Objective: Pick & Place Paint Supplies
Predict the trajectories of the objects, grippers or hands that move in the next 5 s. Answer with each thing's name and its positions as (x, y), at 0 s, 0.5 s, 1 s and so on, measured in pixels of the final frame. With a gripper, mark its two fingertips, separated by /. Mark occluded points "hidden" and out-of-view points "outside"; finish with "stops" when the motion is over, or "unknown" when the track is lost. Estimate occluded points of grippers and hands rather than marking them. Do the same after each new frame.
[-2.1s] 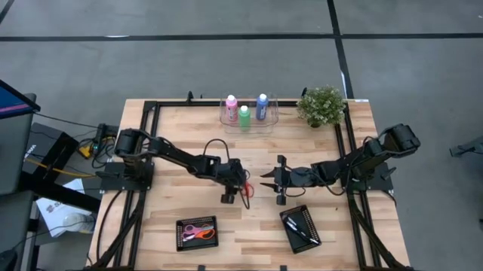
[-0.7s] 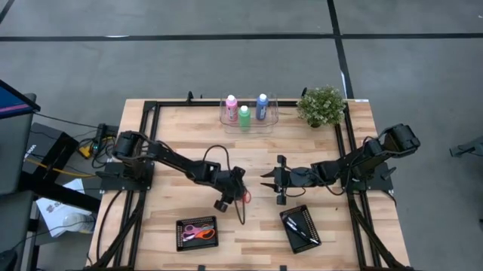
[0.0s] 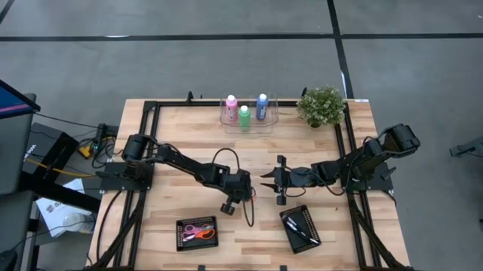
robot's left gripper: (243, 197)/(242, 198) (242, 195)/(242, 196) (242, 196)/(241, 198) (243, 190)/(242, 193) (241, 194)/(241, 194) (243, 189)/(243, 189) (245, 183)/(242, 189) (243, 185)/(240, 191) (243, 190)/(243, 190) stops

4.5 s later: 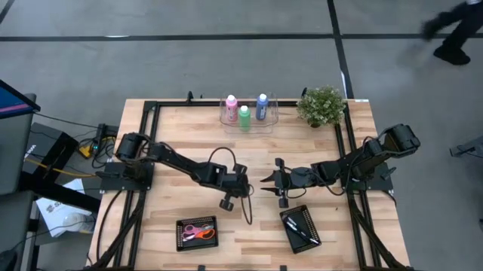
red-handled scissors: hidden hidden hidden hidden (243, 185) (245, 187) (249, 189) (250, 191) (247, 185) (245, 181) (246, 181)
robot's left gripper: (244, 190)/(244, 190) (242, 190)/(241, 193) (240, 189)/(238, 193) (241, 191)/(241, 191) (247, 187)/(247, 188) (240, 181)/(240, 187) (244, 185)/(243, 192) (243, 189)/(243, 196) (240, 181)/(241, 187) (243, 174)/(244, 182) (243, 180)/(244, 189)

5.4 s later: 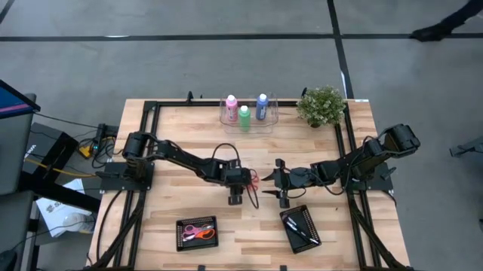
red-handled scissors: (247, 182) (251, 185) (245, 188) (232, 195) (209, 216) (196, 233) (198, 236) stops
robot's left gripper: (241, 182)/(241, 189) (239, 189)/(239, 190) (238, 188)/(238, 189) (228, 191)/(228, 192) (206, 212)/(206, 213) (195, 233)/(195, 234) (195, 232)/(194, 237) (201, 225)/(200, 232) (193, 218)/(191, 226) (199, 221)/(194, 228) (186, 187)/(183, 194)
robot's right gripper: (262, 191)/(262, 181) (262, 191)/(262, 181) (262, 191)/(262, 181) (263, 191)/(262, 181) (262, 191)/(261, 181) (260, 191)/(260, 181) (259, 190)/(258, 180) (256, 189)/(255, 178) (256, 190)/(255, 179) (273, 195)/(270, 184) (306, 202)/(300, 191)

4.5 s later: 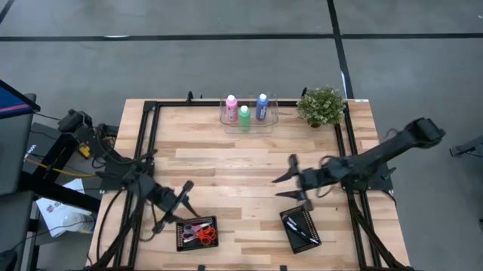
robot's left gripper: (199, 221)/(194, 228) (186, 187)/(183, 194) (186, 176)/(184, 182) (189, 174)/(187, 181) (187, 172)/(185, 178) (186, 169)/(184, 175) (185, 171)/(183, 177) (188, 172)/(185, 179) stops
robot's right gripper: (273, 195)/(270, 184) (306, 202)/(300, 191) (312, 204)/(306, 194) (307, 194)/(302, 185) (314, 191)/(309, 182) (310, 186)/(306, 177) stops

